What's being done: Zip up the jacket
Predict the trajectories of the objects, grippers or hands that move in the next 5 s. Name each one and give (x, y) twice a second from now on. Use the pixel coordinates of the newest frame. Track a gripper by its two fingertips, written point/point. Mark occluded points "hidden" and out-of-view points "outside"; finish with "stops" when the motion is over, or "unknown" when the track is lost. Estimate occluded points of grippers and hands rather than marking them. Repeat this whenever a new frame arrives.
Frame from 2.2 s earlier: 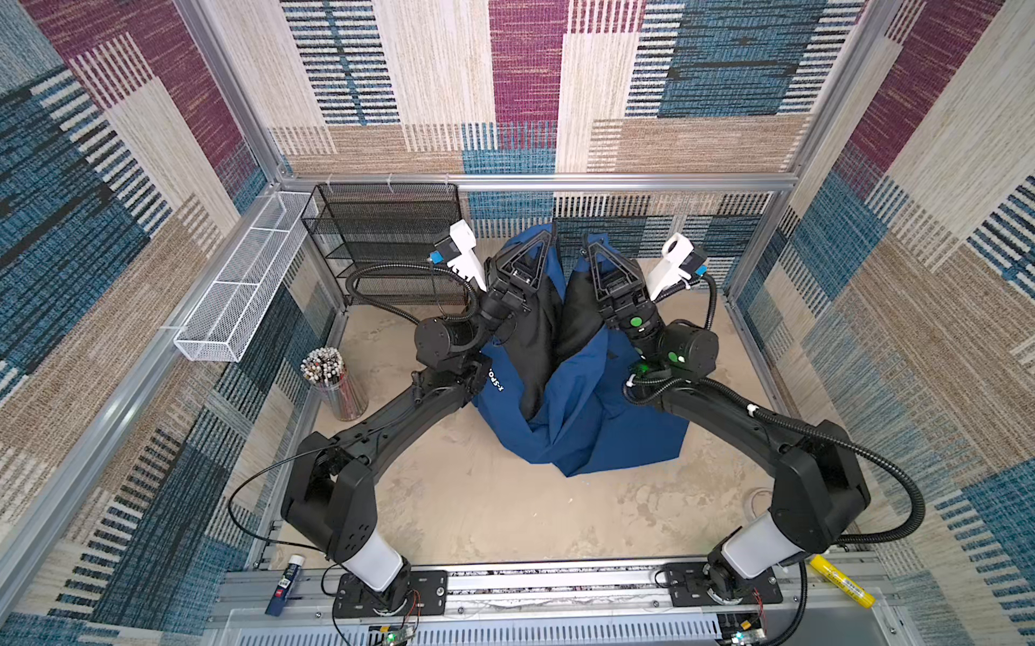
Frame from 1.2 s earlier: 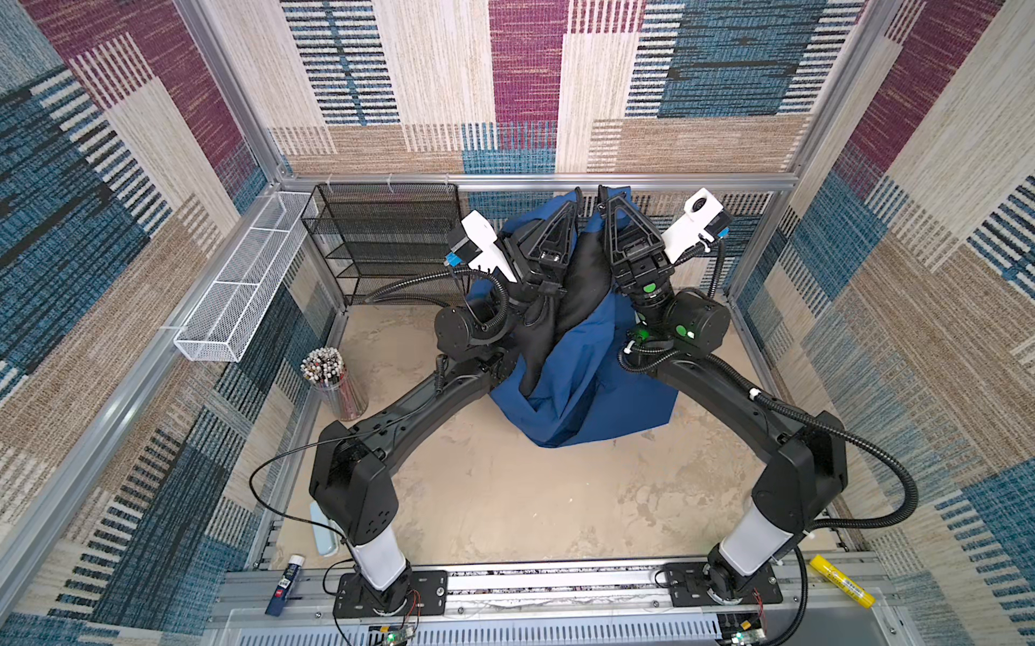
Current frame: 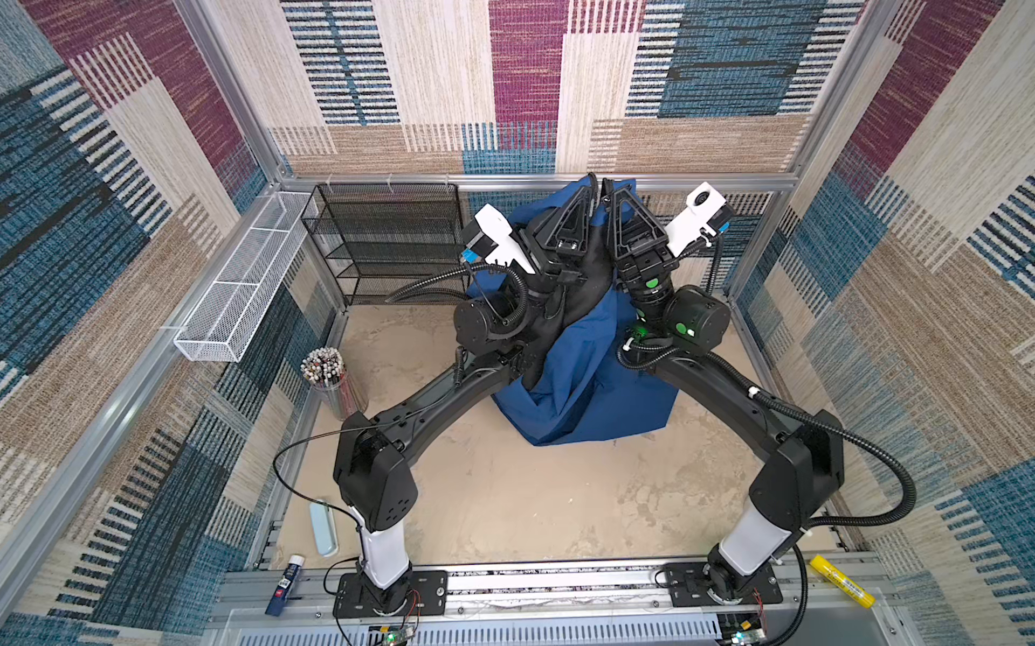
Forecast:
robot's left gripper: (585, 186)/(587, 188) (588, 183)/(590, 184) (592, 184)/(593, 186) (592, 181)/(593, 183) (594, 181)/(596, 183) (594, 178)/(595, 180) (597, 177)/(598, 178) (599, 179)/(600, 180) (600, 174)/(601, 176) (602, 164)/(603, 166) (603, 164)/(604, 166)
robot's right gripper: (619, 190)/(617, 188) (620, 189)/(619, 187) (624, 185)/(623, 183) (622, 185)/(620, 182) (622, 183)/(621, 181) (623, 182)/(621, 180) (623, 181)/(622, 178) (626, 176)/(625, 174) (625, 176)/(624, 173) (632, 172)/(630, 170) (637, 164)/(634, 162)

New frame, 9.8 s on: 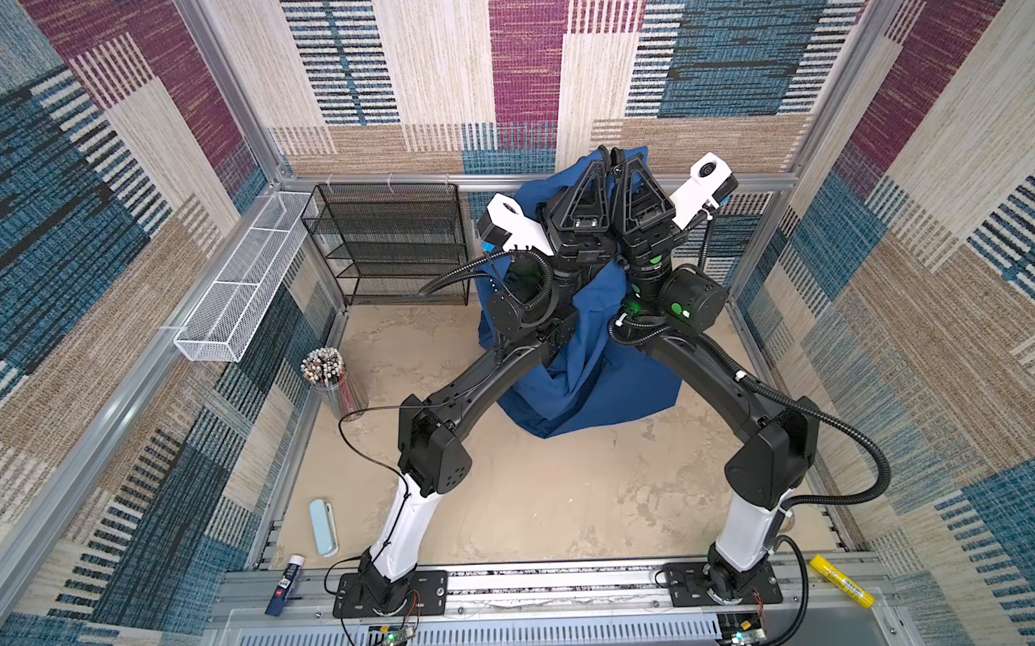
robot's right gripper: (630, 160)/(628, 158) (629, 161)/(627, 158) (629, 161)/(627, 158) (627, 162)/(625, 160) (626, 161)/(624, 159) (625, 163)/(623, 160) (626, 167)/(624, 165) (629, 174)/(627, 172) (645, 175)/(644, 173) (643, 169)/(641, 167) (641, 167)/(639, 165)

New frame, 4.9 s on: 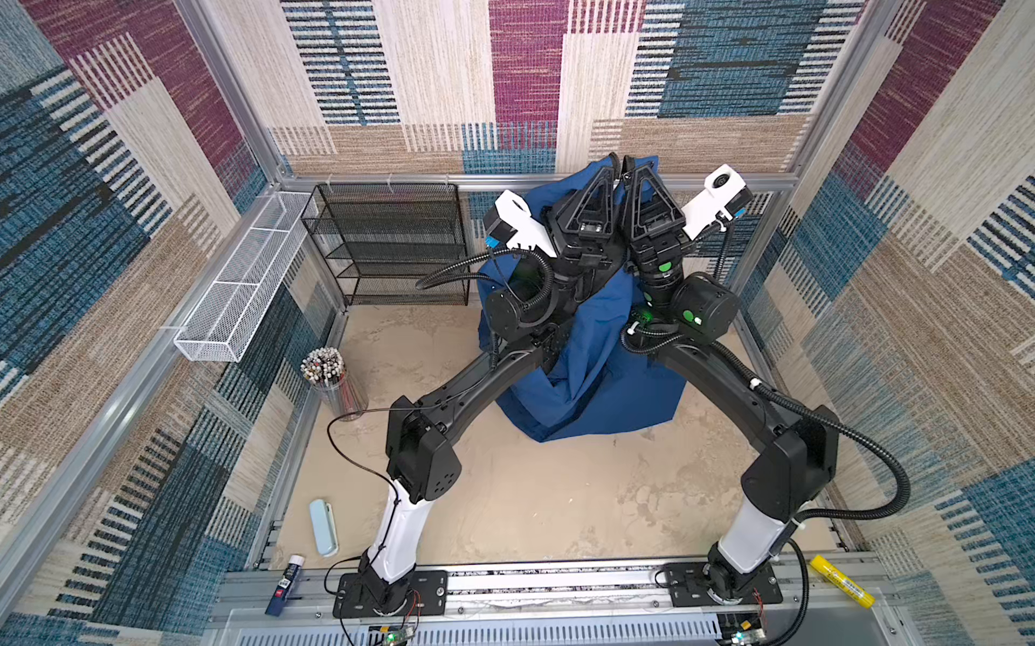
blue jacket with black lining: (584, 307) (584, 307) (584, 307) (582, 305) (582, 305) (582, 306) (581, 308) (581, 309) (580, 312) (581, 337) (578, 370)
robot's left gripper: (607, 166)/(608, 168) (608, 166)/(609, 167) (608, 165)/(609, 167) (607, 166)/(608, 168) (608, 167)/(609, 169) (609, 170)/(610, 172) (610, 176)/(611, 178) (606, 180)/(607, 182) (603, 186)/(604, 188) (601, 205)/(602, 206) (612, 261)/(613, 261)
robot's right gripper: (641, 167)/(639, 165) (639, 167)/(637, 165) (637, 166)/(635, 164) (636, 165)/(634, 163) (636, 165)/(634, 162) (636, 164)/(634, 162) (634, 166)/(632, 164) (633, 167)/(631, 165) (630, 167)/(628, 165) (619, 181)/(618, 179) (621, 267)/(620, 267)

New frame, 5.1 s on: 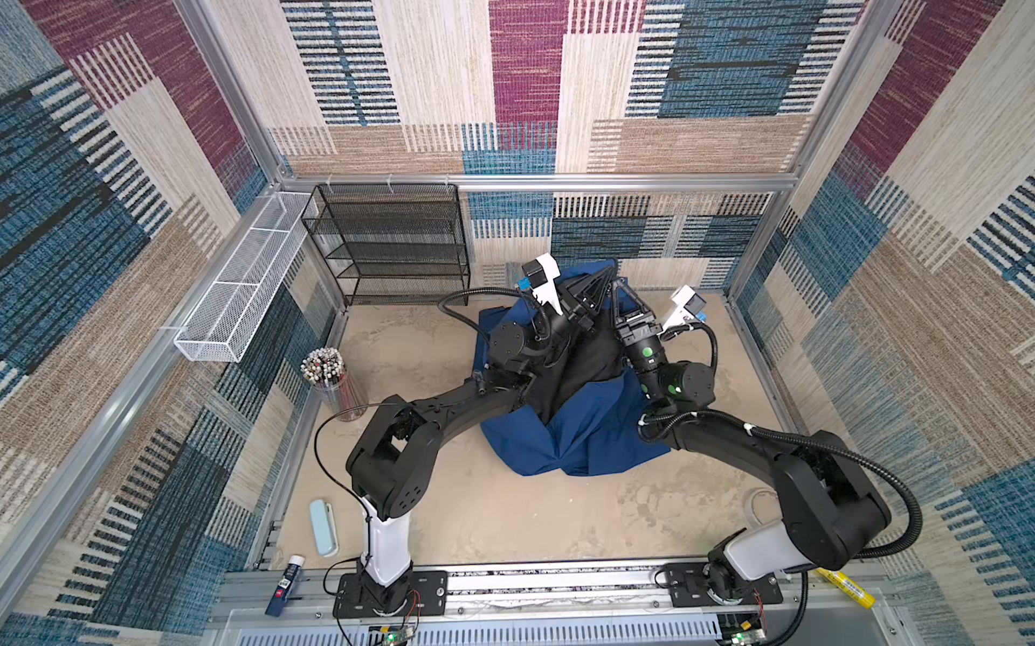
blue jacket with black lining: (576, 375) (584, 359) (587, 342) (590, 326) stops
robot's left gripper: (611, 267)/(612, 268) (600, 238)/(601, 239) (597, 200)/(597, 202) (610, 199)/(611, 200) (611, 191)/(612, 192) stops
robot's right gripper: (617, 280)/(616, 280) (637, 264)/(637, 264) (647, 204)/(646, 202) (646, 191)/(645, 189) stops

